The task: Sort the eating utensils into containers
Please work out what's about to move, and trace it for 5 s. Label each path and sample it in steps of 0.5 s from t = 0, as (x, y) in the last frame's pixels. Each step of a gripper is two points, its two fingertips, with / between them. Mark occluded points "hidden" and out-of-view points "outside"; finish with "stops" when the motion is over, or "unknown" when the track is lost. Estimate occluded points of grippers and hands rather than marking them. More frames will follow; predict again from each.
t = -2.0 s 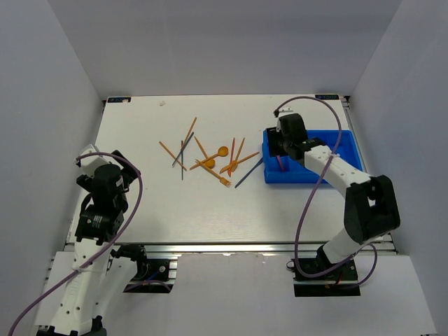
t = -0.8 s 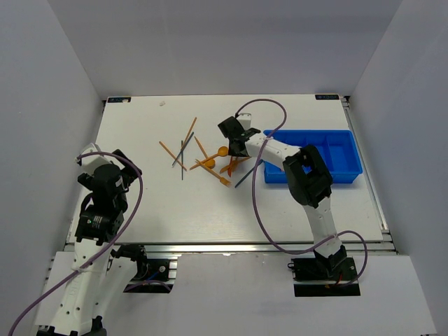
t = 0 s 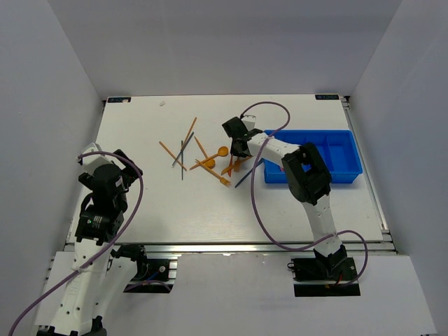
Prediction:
orange plastic fork: (241, 155) (246, 136) (274, 147) (274, 154) hidden hidden hidden hidden (270, 158) stops
orange plastic fork: (214, 174) (214, 174) (214, 174) (214, 174) (214, 174) (214, 174) (214, 173) (217, 167) (251, 154) (274, 154) (271, 160)
robot's right gripper: (240, 153)/(240, 153) (247, 134)/(247, 134) (275, 144)/(275, 144) (273, 150)/(279, 149) (231, 150)/(246, 144) (205, 178)/(215, 169) (206, 176)/(213, 170) (207, 177)/(207, 177) (256, 135)/(256, 135) (273, 146)/(274, 146) (264, 145)/(283, 142)

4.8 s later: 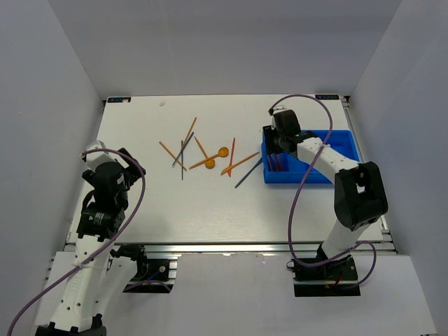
robot's left gripper: (112, 174)/(135, 160) (114, 174)/(136, 160) (133, 168)/(155, 159) (194, 152)/(216, 151) (229, 154)/(241, 159) (237, 161)/(245, 166) (239, 164)/(240, 164) (234, 161)/(234, 161) (234, 156)/(241, 159) (233, 161)/(243, 166) (236, 156)/(245, 161)
robot's right gripper: (268, 148)/(280, 146) (241, 144)/(262, 142) (219, 158)/(239, 158) (248, 165)/(269, 168) (278, 171)/(298, 174) (275, 180)/(295, 181) (275, 180)/(295, 180) (273, 180)/(293, 180) (264, 179)/(284, 180) (270, 181)/(291, 182) (271, 183)/(293, 183)

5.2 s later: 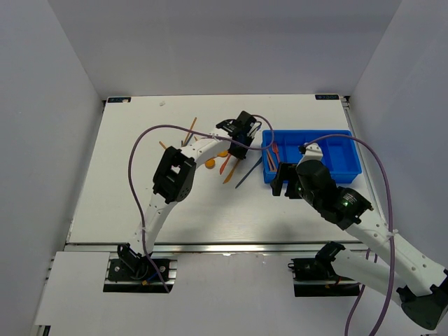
orange plastic knife: (235, 167) (229, 172) (228, 165) (230, 169) (237, 165) (267, 152) (292, 149) (296, 153) (294, 159) stops
robot's left gripper: (238, 157)/(241, 159) (234, 163)/(235, 163) (231, 152)/(232, 152) (231, 156)/(232, 156) (232, 154)/(233, 154) (181, 143)/(205, 138) (184, 171)/(207, 171) (187, 168)/(210, 168) (190, 169)/(212, 169) (194, 162)/(217, 162) (223, 151)/(237, 155)
robot's right gripper: (271, 183)/(293, 183) (271, 183)/(292, 183) (250, 193)/(268, 191) (229, 178)/(245, 177) (227, 166)/(227, 166) (279, 145)/(279, 145) (293, 144)/(293, 144) (293, 147)/(304, 144) (290, 136)/(305, 135) (283, 138)/(306, 139) (287, 156)/(310, 157)

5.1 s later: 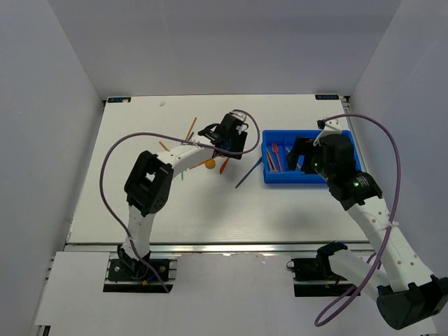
red-orange plastic knife: (230, 157) (230, 157) (229, 158) (230, 162) (230, 167) (234, 167) (244, 167) (271, 153) (297, 149) (299, 150) (295, 151)
robot's left gripper: (224, 150)/(238, 154) (229, 142)/(239, 145) (230, 147)/(233, 148) (234, 153)/(235, 153) (231, 154)/(232, 155) (238, 154)/(239, 154) (239, 153)/(240, 152) (205, 141)/(229, 138) (180, 169)/(204, 169) (182, 172)/(206, 173) (186, 171)/(209, 172)
robot's right gripper: (287, 156)/(310, 157) (285, 163)/(306, 164) (284, 165)/(305, 165) (285, 166)/(305, 166) (274, 170)/(292, 169) (237, 174)/(250, 174) (234, 164)/(234, 164) (259, 154)/(259, 154) (299, 144)/(299, 144) (296, 141)/(296, 141) (292, 147)/(298, 145)

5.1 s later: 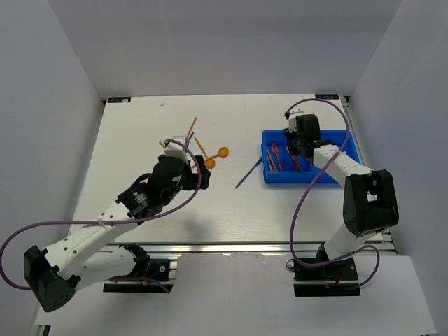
dark blue plastic knife: (249, 172) (249, 172) (249, 172) (249, 173) (244, 175) (236, 182) (228, 188) (227, 188) (227, 188) (223, 192) (231, 190)
robot's left gripper: (186, 171)/(209, 172) (201, 177)/(223, 179) (229, 179)/(243, 184) (241, 176)/(247, 179) (237, 184)/(237, 184) (224, 191)/(224, 191) (217, 191)/(229, 194) (221, 193)/(229, 196) (226, 195)/(226, 195) (220, 197)/(220, 197) (229, 197)/(229, 197)
robot's right gripper: (292, 147)/(299, 145) (295, 142)/(304, 140) (291, 143)/(306, 142) (292, 157)/(307, 156) (283, 161)/(303, 158) (243, 179)/(257, 180) (253, 171)/(271, 176) (265, 177)/(285, 180) (265, 179)/(286, 180) (253, 187)/(270, 192) (238, 179)/(251, 185)

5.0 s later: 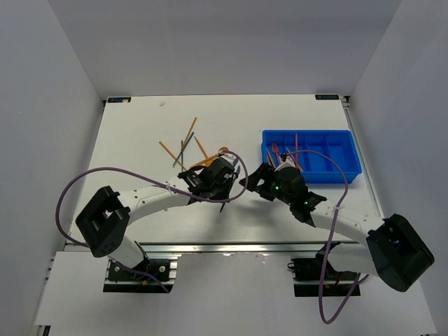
dark blue plastic knife: (230, 190) (237, 189) (271, 143) (285, 147) (297, 153) (297, 153) hidden (297, 153) stops
orange plastic spoon: (211, 158) (211, 158) (211, 158) (211, 158) (211, 158) (211, 158) (211, 158) (211, 158) (211, 158) (217, 158) (232, 155)
robot's left gripper: (227, 196)/(227, 196) (235, 197)/(235, 197) (204, 177)/(228, 182) (185, 186)/(209, 191) (175, 183)/(200, 186) (160, 168)/(184, 162) (177, 141)/(197, 138) (193, 148)/(207, 145) (202, 148)/(202, 148) (207, 139)/(207, 139) (198, 124)/(198, 124)
robot's right gripper: (240, 181)/(253, 187) (233, 179)/(235, 180) (263, 138)/(263, 138) (294, 132)/(294, 132) (286, 138)/(307, 134) (284, 132)/(306, 134) (272, 155)/(291, 155) (274, 166)/(293, 165) (275, 167)/(293, 166) (271, 172)/(288, 170) (263, 172)/(276, 169)

